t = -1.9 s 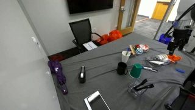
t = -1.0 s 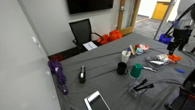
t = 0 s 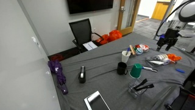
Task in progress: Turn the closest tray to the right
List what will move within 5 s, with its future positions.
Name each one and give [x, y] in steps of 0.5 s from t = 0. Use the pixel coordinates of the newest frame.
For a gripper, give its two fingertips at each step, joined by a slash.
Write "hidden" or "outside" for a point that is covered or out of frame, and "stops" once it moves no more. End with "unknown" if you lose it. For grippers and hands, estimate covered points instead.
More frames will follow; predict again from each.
gripper: [166, 50]/[158, 50] [160, 51]/[152, 52] [157, 52]/[150, 53] [157, 53]/[150, 53] [156, 55]/[148, 56] [153, 59]/[146, 59] [153, 62]/[145, 61] [150, 63]/[144, 63] [148, 64]/[146, 64] [147, 61]/[146, 61] [148, 58]/[147, 58]

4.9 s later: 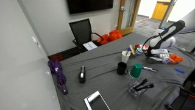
clear plastic tray with tape rolls and orange plastic: [163, 59] [166, 62] [166, 63] [164, 62] [164, 62] [164, 62] [164, 61] [164, 60] [166, 59] [168, 59] [168, 59]
gripper: [148, 59]/[147, 59] [148, 59]/[148, 59] [148, 58]/[147, 58] [147, 56]/[146, 56] [146, 56]/[146, 56] [147, 56]/[146, 56] [149, 54]/[148, 54] [148, 53]/[148, 53] [151, 52]/[151, 52] [153, 52]/[153, 52] [155, 53]/[152, 51]

